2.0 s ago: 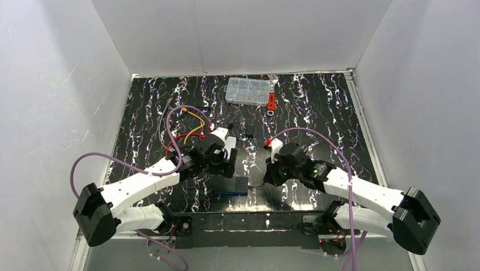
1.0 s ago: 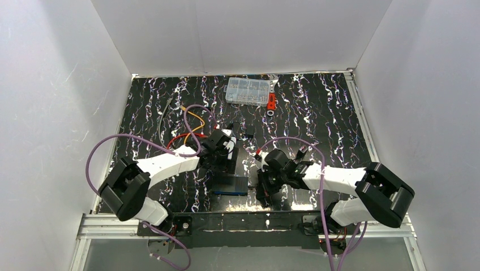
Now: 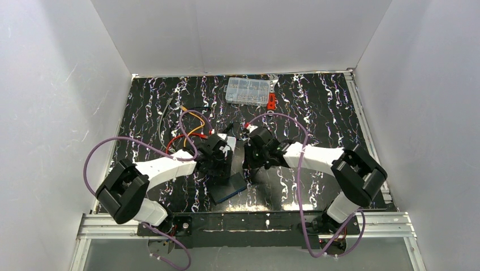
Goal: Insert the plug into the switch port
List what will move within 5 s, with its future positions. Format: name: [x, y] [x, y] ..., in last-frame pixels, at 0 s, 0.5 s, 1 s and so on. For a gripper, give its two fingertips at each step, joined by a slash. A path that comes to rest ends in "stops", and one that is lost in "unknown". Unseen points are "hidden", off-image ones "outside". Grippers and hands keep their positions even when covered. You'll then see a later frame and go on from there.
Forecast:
black network switch: [228, 189] [228, 191] [229, 192] [230, 194] [231, 196] stops
black power adapter with cord: [275, 162] [275, 162] [274, 163] [272, 162] [267, 159] stops
left gripper: [225, 180]/[231, 155] [223, 183]/[228, 158] [222, 185]/[226, 160] [222, 186]/[226, 160] [222, 186]/[226, 160] [222, 185]/[226, 160] [222, 181]/[225, 155] [217, 173]/[217, 146] [204, 171]/[202, 143] [194, 172]/[189, 144] [186, 175]/[180, 147]
right gripper: [247, 166]/[253, 169] [255, 167]/[261, 172] [267, 169]/[273, 180] [258, 175]/[263, 181] [246, 168]/[252, 173] [247, 158]/[252, 164] [260, 148]/[265, 157] [262, 133]/[267, 140] [241, 128]/[248, 135] [221, 124]/[227, 133] [202, 117]/[206, 130]

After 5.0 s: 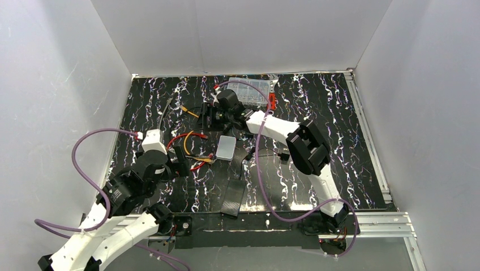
yellow ethernet cable: [194, 135] [194, 135] [195, 134] [199, 134] [209, 132] [227, 136] [251, 149] [263, 157] stops
left gripper: [186, 175]/[179, 147] [185, 176]/[178, 148] [184, 177]/[178, 149] [184, 177]/[177, 150] [184, 177]/[177, 149] [191, 172]/[183, 145] [202, 169]/[203, 148] [210, 171]/[216, 154] [215, 173]/[216, 155] [221, 176]/[216, 155] [221, 172]/[217, 161]
right gripper: [200, 116]/[205, 130] [195, 119]/[204, 132] [195, 123]/[202, 132] [200, 125]/[203, 128] [208, 123]/[211, 126] [223, 134]/[226, 137] [249, 157]/[251, 160] [263, 169]/[266, 172] stops

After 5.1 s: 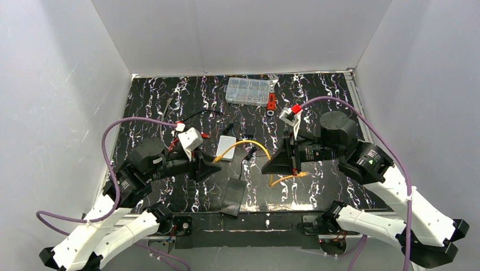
yellow ethernet cable: [264, 159] [260, 156] [264, 167] [270, 182] [276, 197] [276, 198] [276, 200] [276, 204] [277, 218] [278, 232] [280, 240]
left gripper: [220, 170]/[217, 163] [222, 168]/[221, 164] [225, 174]/[224, 170] [228, 182]/[228, 178] [231, 190]/[233, 186] [231, 191]/[233, 187] [231, 191]/[233, 188] [230, 190]/[233, 186] [226, 185]/[231, 178] [222, 179]/[230, 170] [219, 175]/[228, 165]
right gripper: [263, 170]/[265, 173] [265, 171]/[269, 174] [259, 172]/[264, 178] [251, 173]/[257, 184] [243, 174]/[249, 189] [241, 178]/[246, 189] [238, 182]/[242, 190] [236, 188]/[240, 193] [236, 201]/[239, 206] [236, 213]/[238, 218] [238, 217]/[240, 221]

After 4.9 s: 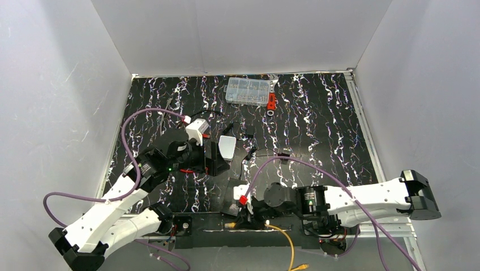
left gripper: [219, 175]/[229, 165] [219, 180]/[225, 166] [221, 189]/[218, 166] [221, 198]/[218, 170] [224, 202]/[220, 170] [224, 202]/[220, 171] [223, 203]/[219, 173] [222, 204]/[217, 174] [223, 203]/[218, 174] [225, 202]/[221, 172] [228, 201]/[224, 171]
right gripper: [235, 222]/[238, 227] [242, 209]/[243, 214] [244, 205]/[245, 211] [242, 208]/[243, 213] [240, 209]/[241, 214] [239, 209]/[240, 214] [238, 208]/[239, 214] [237, 208]/[237, 213] [237, 207]/[238, 212] [239, 205]/[240, 210] [241, 203]/[242, 208]

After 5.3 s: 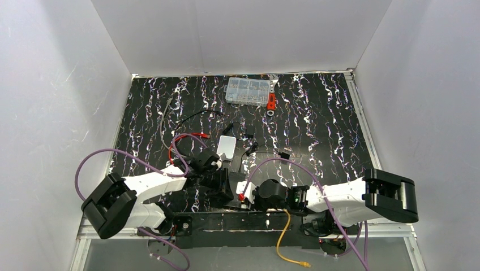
left gripper: [229, 200]/[227, 170] [229, 196]/[228, 168] [226, 186]/[227, 161] [222, 181]/[222, 155] [209, 174]/[208, 147] [193, 173]/[188, 145] [178, 182]/[171, 155] [175, 186]/[167, 160] stops
right gripper: [242, 201]/[243, 207] [242, 198]/[243, 203] [244, 196]/[244, 202] [245, 192]/[247, 200] [240, 180]/[245, 191] [227, 167]/[237, 177] [203, 151]/[214, 161] [187, 149]/[200, 160] [186, 150]/[200, 162] [187, 152]/[199, 162] [191, 155]/[197, 160]

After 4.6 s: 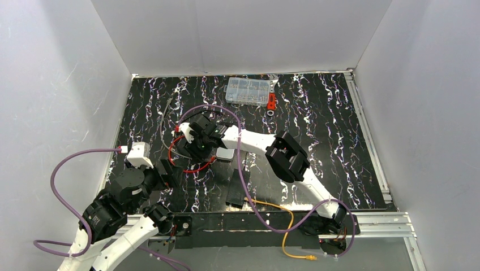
black ethernet cable: [191, 127] [192, 127] [197, 128] [204, 135] [209, 142] [215, 142] [224, 157] [233, 173] [227, 190] [220, 190] [214, 185]
left gripper: [175, 186]/[166, 160] [175, 186]/[166, 160] [175, 186]/[166, 160] [176, 186]/[168, 160] [179, 184]/[172, 157] [181, 185]/[174, 157] [196, 185]/[188, 159] [211, 185]/[202, 160] [211, 198]/[209, 166] [214, 189]/[214, 180] [214, 181]/[214, 175]
right gripper: [187, 152]/[199, 162] [192, 156]/[197, 159] [196, 148]/[199, 151] [210, 150]/[213, 153] [226, 152]/[228, 156] [232, 153]/[234, 157] [246, 169]/[248, 172] [260, 184]/[263, 188] [256, 189]/[259, 192] [249, 185]/[252, 189] [248, 166]/[251, 178]

